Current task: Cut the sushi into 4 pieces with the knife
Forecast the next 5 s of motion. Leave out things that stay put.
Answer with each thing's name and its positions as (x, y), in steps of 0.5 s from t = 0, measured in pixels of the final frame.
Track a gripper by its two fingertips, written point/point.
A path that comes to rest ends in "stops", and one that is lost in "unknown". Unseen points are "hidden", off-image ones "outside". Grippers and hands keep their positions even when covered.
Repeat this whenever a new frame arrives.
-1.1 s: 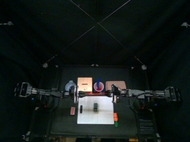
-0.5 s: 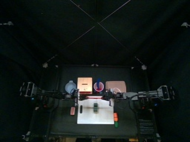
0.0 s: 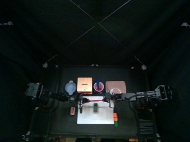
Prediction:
red knife: (95, 100) (95, 102) (95, 103) (95, 104) (95, 104) (95, 105) (96, 105) (96, 102) (96, 102) (96, 104) (96, 106)
dark green sushi piece: (96, 105) (96, 105) (96, 105) (96, 105) (96, 105) (96, 105) (96, 104) (96, 102) stops
robot's left gripper: (88, 101)/(88, 101) (88, 102)/(88, 103) (88, 104)/(88, 104) (89, 105)/(89, 105) (89, 104)/(89, 105) (89, 104)/(89, 104) (89, 104)/(89, 104) (89, 101)/(89, 101) (89, 102)/(89, 102) (89, 105)/(89, 106) (89, 106)/(89, 106)
robot's right gripper: (103, 101)/(103, 101) (103, 102)/(103, 102) (103, 103)/(103, 103) (103, 104)/(103, 104) (103, 105)/(103, 104) (103, 105)/(103, 105) (102, 105)/(102, 105) (102, 103)/(102, 102) (103, 103)/(103, 103) (103, 106)/(103, 106) (103, 106)/(103, 106)

